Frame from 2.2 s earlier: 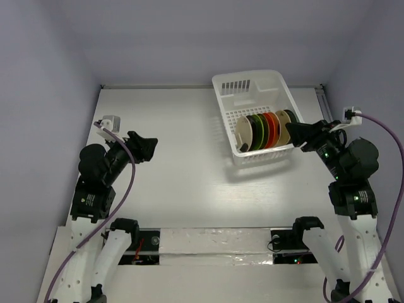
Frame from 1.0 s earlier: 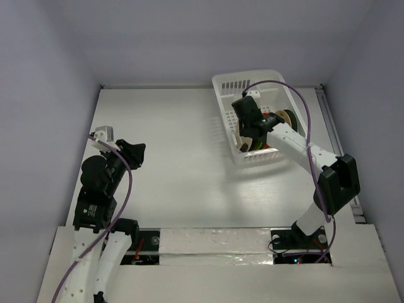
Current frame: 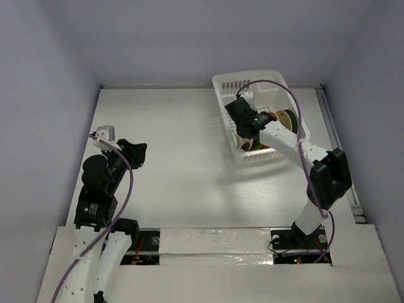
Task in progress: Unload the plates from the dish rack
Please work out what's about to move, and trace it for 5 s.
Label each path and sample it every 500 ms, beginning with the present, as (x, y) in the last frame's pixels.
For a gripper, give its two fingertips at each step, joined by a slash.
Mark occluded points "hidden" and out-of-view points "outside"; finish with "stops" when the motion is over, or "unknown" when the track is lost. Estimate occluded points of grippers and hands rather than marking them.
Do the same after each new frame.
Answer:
cream plate with dark patch: (245, 133) (218, 114) (174, 133) (155, 153) (156, 155) stops
black plate: (249, 133) (249, 133) (249, 133) (249, 133) (249, 133) (249, 133) (249, 133) (252, 128) (246, 119) (203, 112) (157, 149)
right gripper: (242, 134)/(247, 134) (225, 118)/(228, 120) (186, 131)/(188, 134) (167, 150)/(169, 153) (182, 151)/(185, 153) (214, 144)/(220, 144) (247, 136)/(255, 136) (250, 131)/(256, 130) (248, 123)/(251, 123) (218, 120)/(221, 123) (172, 146)/(175, 149)

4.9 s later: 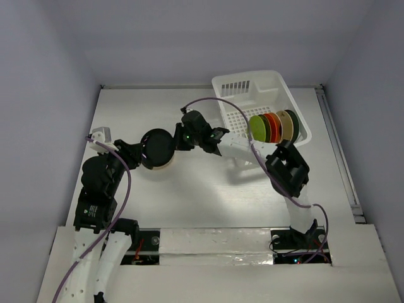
lime green plate: (257, 133) (257, 133) (257, 133) (257, 133) (257, 133) (257, 133) (257, 133) (257, 133) (257, 133) (258, 125) (217, 122)
right gripper: (172, 145)/(175, 148) (170, 151)/(174, 154) (167, 150)/(179, 155) (212, 129)/(214, 137) (258, 137)/(266, 139) (260, 134)/(268, 136) (263, 131)/(271, 132) (260, 131)/(268, 132) (257, 133)/(262, 134) (258, 128)/(262, 127) (224, 124)/(228, 126)

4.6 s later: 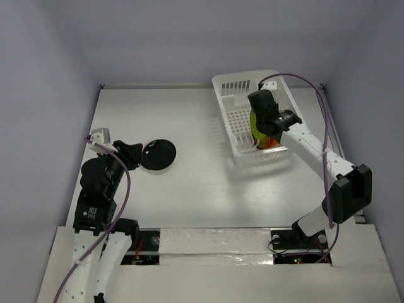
lime green plate: (259, 122) (202, 122) (167, 140) (157, 153) stops
right gripper: (258, 126)/(262, 125) (211, 123)/(215, 126) (179, 139)/(183, 142) (167, 153)/(172, 155) (165, 153)/(175, 155) (209, 127)/(211, 134) (245, 129)/(250, 134) (264, 134)/(273, 136) (268, 128)/(276, 130) (259, 133)/(268, 135) (258, 132)/(266, 134)

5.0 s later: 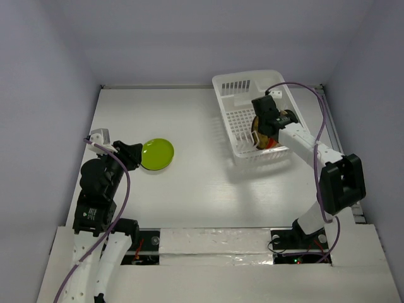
yellow patterned plate with brown rim: (261, 131) (262, 131) (262, 128) (230, 124) (168, 136) (159, 147) (156, 154) stops
right gripper: (258, 132)/(266, 134) (258, 133)/(264, 134) (258, 131)/(262, 131) (234, 127)/(238, 128) (182, 134)/(185, 138) (171, 145)/(175, 148) (165, 153)/(172, 155) (210, 141)/(218, 145) (265, 127)/(272, 132) (265, 131)/(272, 134) (265, 133)/(269, 134)

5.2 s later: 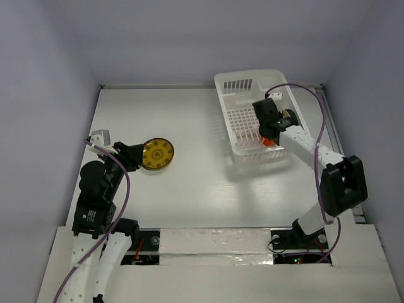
orange plate: (268, 129) hidden (184, 124) (157, 146) (157, 151) stops
cream plate with dark patch: (272, 129) (272, 129) (272, 129) (272, 129) (272, 129) (272, 129) (272, 129) (272, 129) (272, 128) (264, 121) (213, 115)
right gripper: (264, 134)/(268, 134) (245, 130)/(248, 131) (195, 128)/(199, 131) (167, 148)/(171, 150) (162, 150)/(173, 153) (197, 145)/(210, 148) (270, 127)/(278, 131) (270, 130)/(277, 133) (270, 132)/(275, 133) (264, 126)/(267, 127) (225, 119)/(228, 124)

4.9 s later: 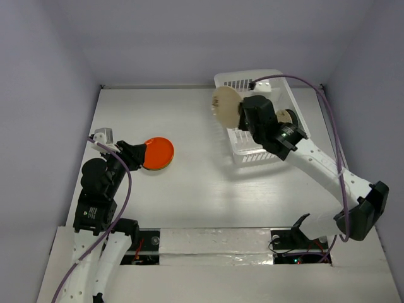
cream plate with dark patch: (227, 107) (156, 146) (155, 150) (156, 152) stops
beige plate with small motifs: (283, 128) (283, 128) (283, 128) (283, 128) (283, 128) (283, 128) (283, 128) (282, 127) (281, 122) (249, 106) (168, 138)
right gripper: (239, 111)/(241, 117) (169, 148)/(173, 151) (163, 152)/(168, 154) (162, 154)/(172, 155) (184, 151)/(192, 155) (245, 137)/(251, 142) (277, 130)/(285, 133) (278, 131)/(283, 132) (277, 128)/(281, 128) (258, 121)/(261, 124) (183, 140)/(187, 141)

